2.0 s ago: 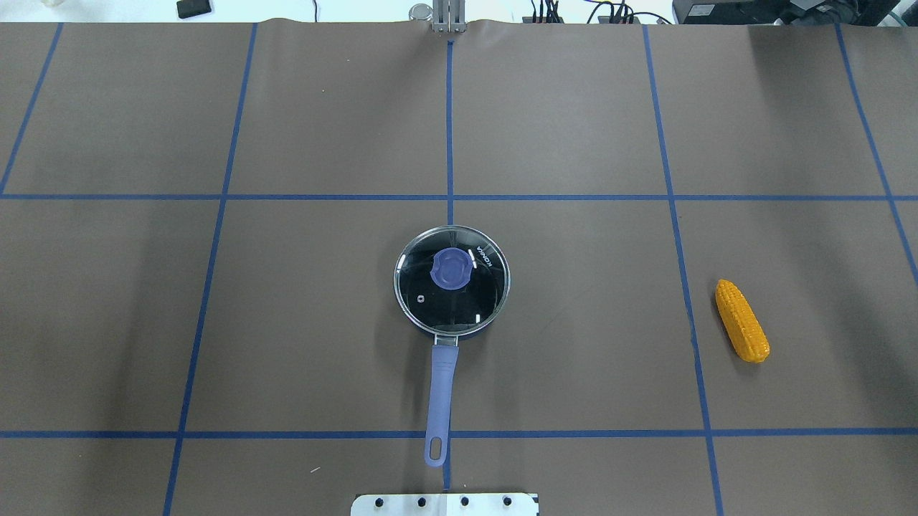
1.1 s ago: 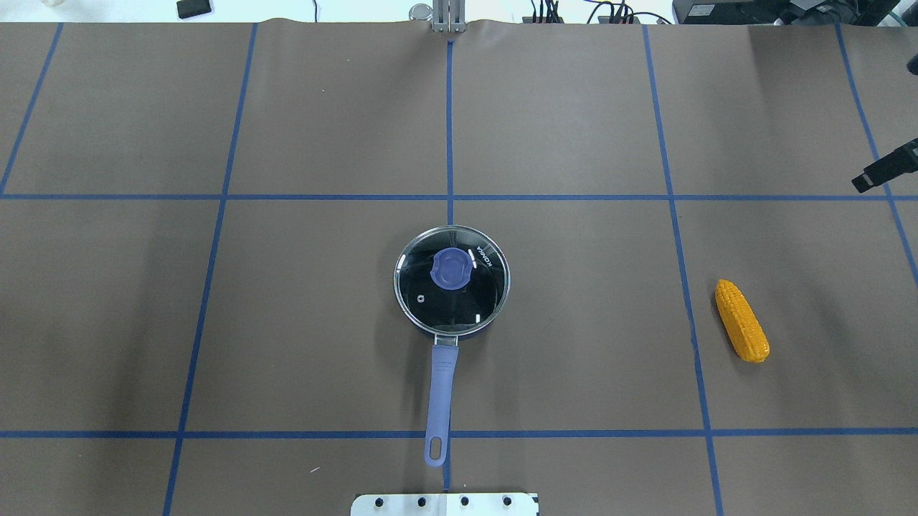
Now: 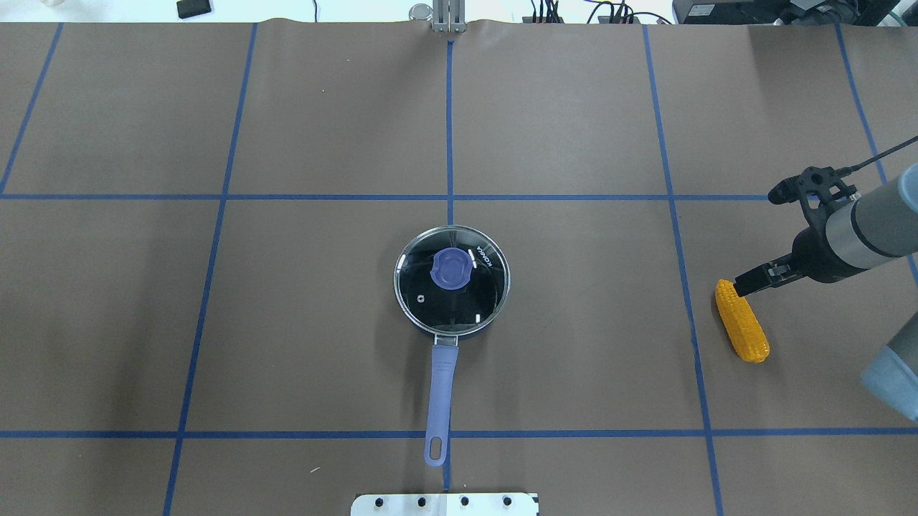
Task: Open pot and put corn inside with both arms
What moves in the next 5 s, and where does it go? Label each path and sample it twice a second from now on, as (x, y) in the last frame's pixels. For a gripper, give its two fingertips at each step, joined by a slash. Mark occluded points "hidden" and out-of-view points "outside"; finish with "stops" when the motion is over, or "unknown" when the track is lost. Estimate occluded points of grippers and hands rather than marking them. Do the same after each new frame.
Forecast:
yellow corn cob: (742, 321) (742, 321) (742, 321) (742, 321) (739, 321) (737, 321) (738, 318) (742, 312) (742, 299) (733, 282) (722, 266)
robot's left gripper: outside outside outside outside outside outside outside outside (37, 147)/(98, 145) (212, 181)/(273, 174) (296, 211)/(358, 208)
robot's right gripper: (740, 289)/(789, 273) (738, 305)/(786, 289) (727, 327)/(772, 307) (725, 339)/(768, 318) (725, 347)/(763, 328) (728, 347)/(757, 331) (732, 340)/(754, 328) (739, 332)/(758, 321) (742, 321)/(760, 311) (730, 303)/(748, 294) (710, 274)/(730, 264)

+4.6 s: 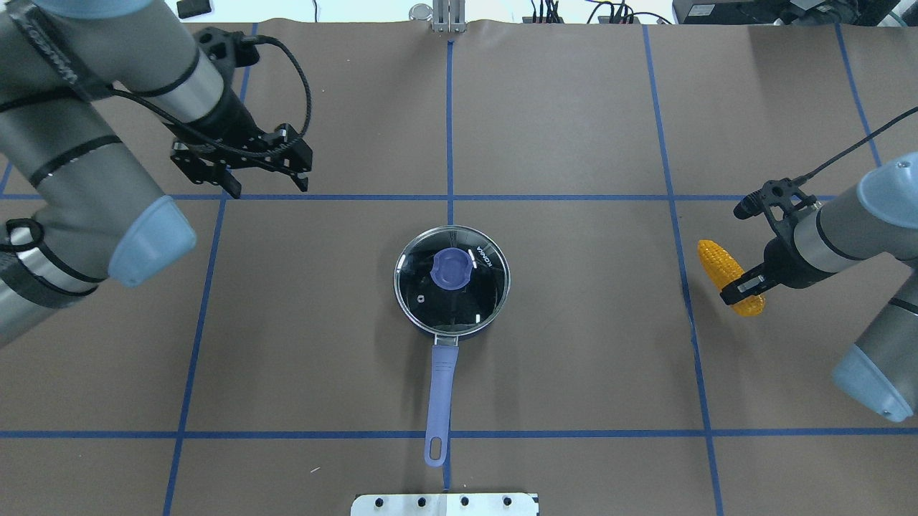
yellow corn cob: (730, 278) (718, 260) (698, 228) (697, 226) (696, 225) (696, 225) (696, 225) (696, 225) (679, 222) (657, 219) (621, 219)
glass lid with blue knob: (452, 280) (452, 280) (452, 280) (452, 280) (452, 280) (452, 280) (452, 280) (452, 280) (450, 277) (447, 274) (435, 265)
robot's left gripper: (237, 190)/(298, 184) (310, 214)/(372, 212) (380, 228)/(443, 232) (420, 242)/(481, 250) (424, 248)/(483, 256) (423, 252)/(481, 261) (422, 263)/(480, 271) (429, 271)/(477, 278) (436, 273)/(474, 278) (434, 273)/(472, 279) (418, 254)/(456, 260)
robot's right gripper: (727, 299)/(745, 290) (704, 265)/(724, 255) (691, 247)/(711, 238) (690, 246)/(710, 237) (691, 246)/(711, 237) (691, 246)/(711, 238) (691, 247)/(712, 238) (692, 246)/(712, 238) (692, 246)/(712, 238) (682, 244)/(702, 235) (616, 240)/(636, 230)

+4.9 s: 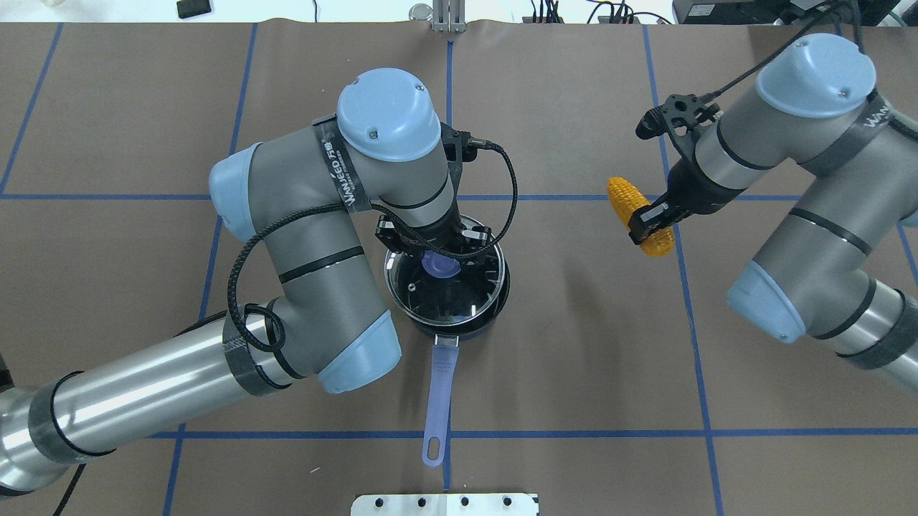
yellow corn cob: (640, 216) (560, 228) (491, 255) (447, 294) (442, 296) stops
glass lid with blue knob: (445, 271) (400, 247) (347, 232) (306, 225) (245, 234) (193, 243) (166, 250) (141, 257) (143, 258) stops
robot's left gripper: (425, 260)/(463, 266) (382, 236)/(419, 243) (327, 219)/(363, 226) (288, 212)/(323, 221) (224, 221)/(256, 231) (160, 235)/(189, 246) (124, 244)/(153, 256) (120, 245)/(147, 257) (118, 244)/(148, 257) (103, 229)/(145, 245) (42, 185)/(87, 199)
robot's right gripper: (636, 239)/(656, 229) (559, 250)/(579, 239) (483, 273)/(503, 259) (446, 290)/(478, 265) (440, 268)/(484, 233) (455, 247)/(498, 213) (486, 239)/(526, 205) (498, 238)/(537, 204) (500, 239)/(539, 205) (505, 232)/(545, 199) (561, 186)/(605, 157)

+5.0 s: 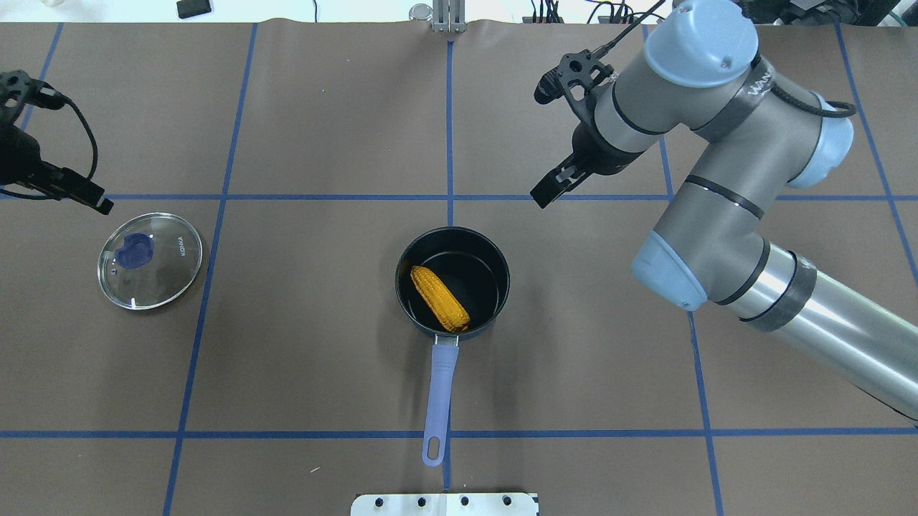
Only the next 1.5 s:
robot's left gripper: (37, 184)/(83, 198) outside outside outside
robot's right gripper: (565, 183)/(609, 155) (680, 142)/(728, 119) (819, 157)/(873, 141) outside

